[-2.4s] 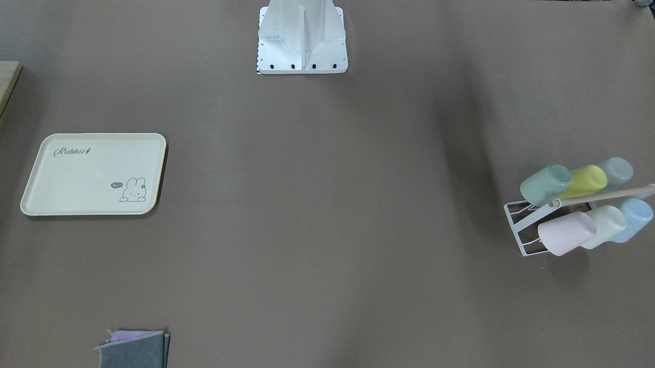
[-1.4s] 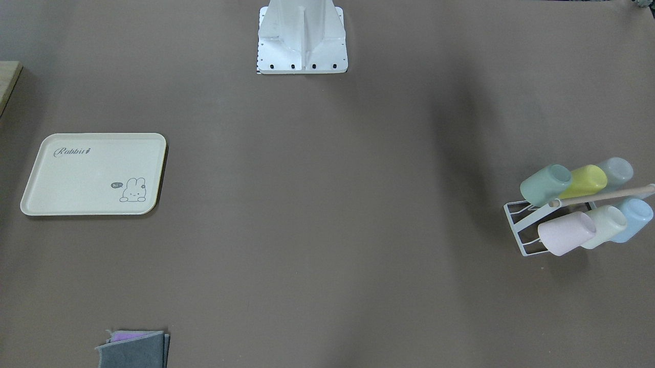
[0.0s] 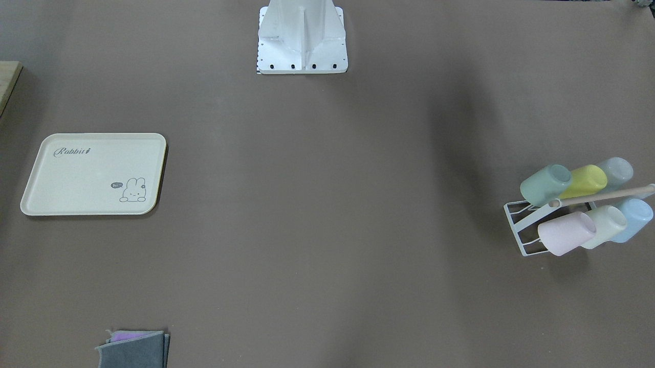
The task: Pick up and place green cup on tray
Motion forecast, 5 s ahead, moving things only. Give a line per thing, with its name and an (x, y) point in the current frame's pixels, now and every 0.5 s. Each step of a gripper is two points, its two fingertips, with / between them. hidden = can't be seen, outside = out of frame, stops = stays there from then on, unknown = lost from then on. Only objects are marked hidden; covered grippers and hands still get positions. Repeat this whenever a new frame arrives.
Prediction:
cream rabbit tray: (94, 174) (94, 174) (94, 174) (94, 174) (94, 174) (94, 174) (94, 174) (94, 174) (94, 174) (94, 174) (122, 173)
robot's left gripper: outside outside outside outside outside/(641, 122) outside/(609, 129) (634, 153)/(585, 136) (606, 161)/(572, 141) (581, 161)/(561, 139) (555, 171)/(550, 147) (552, 181)/(557, 154)
robot's right gripper: outside outside outside outside outside (14, 192)/outside (31, 191)/outside (38, 185)/(3, 187) (47, 172)/(14, 174) (47, 170)/(25, 172) (39, 166)/(37, 166)

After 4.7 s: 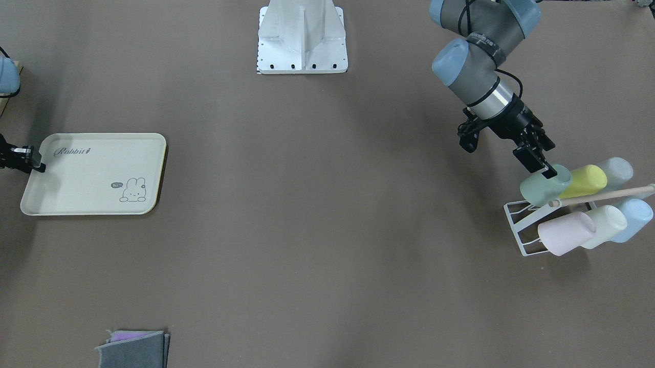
cream rabbit tray: (94, 174) (142, 172) (190, 171) (239, 171) (295, 177) (301, 173) (308, 169) stops
green cup: (545, 185) (545, 185) (545, 185) (545, 185) (545, 185) (547, 185) (549, 184) (553, 181) (558, 178) (561, 171) (563, 164)
robot's left gripper: (553, 176)/(552, 150) (551, 185)/(558, 158) (541, 189)/(551, 163) (537, 195)/(547, 170) (534, 198)/(545, 173) (534, 199)/(544, 174) (537, 198)/(544, 179) (538, 197)/(545, 180) (543, 194)/(549, 177) (556, 185)/(562, 167) (562, 177)/(566, 160)
robot's right gripper: (44, 168)/(30, 169) (40, 165)/(39, 165) (77, 164)/(75, 164) (178, 168)/(176, 169) (230, 170)/(228, 171) (247, 167)/(245, 167) (248, 164)/(246, 164) (241, 160)/(226, 162) (202, 175)/(175, 176) (99, 186)/(68, 187) outside

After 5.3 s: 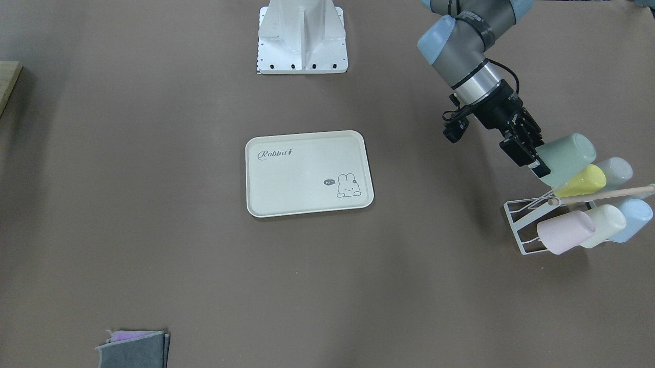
green cup: (564, 159) (527, 166) (486, 172) (437, 179) (387, 179) (333, 166) (295, 159) (297, 167) stops
robot's left gripper: (546, 175)/(549, 159) (509, 176)/(511, 164) (476, 178)/(476, 171) (433, 178)/(428, 173) (380, 181)/(368, 171) (322, 159)/(309, 143) (293, 166)/(278, 146) (300, 176)/(285, 155) (304, 177)/(290, 156) stops

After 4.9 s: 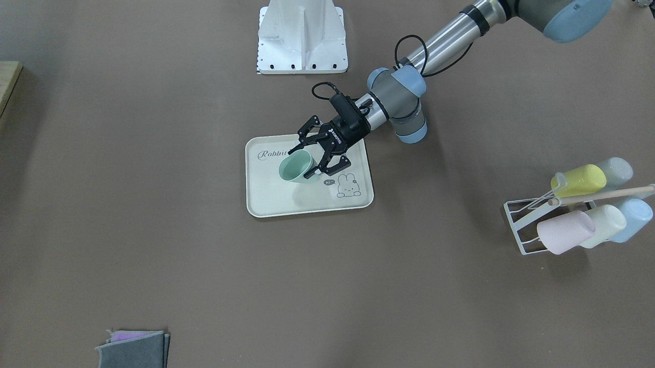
green cup: (300, 168) (306, 168) (312, 169) (317, 170) stops
robot's left gripper: (303, 176)/(290, 156) (319, 180)/(299, 152) (324, 177)/(304, 149) (313, 170)/(291, 141) (333, 188)/(305, 164) (399, 205)/(367, 186) (460, 212)/(427, 198) (493, 212)/(452, 193) (589, 198)/(538, 178) outside/(640, 145) outside

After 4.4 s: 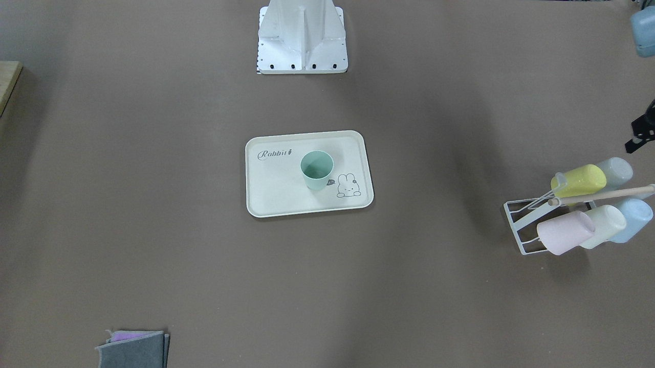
robot's left gripper: outside/(628, 150) outside outside stops

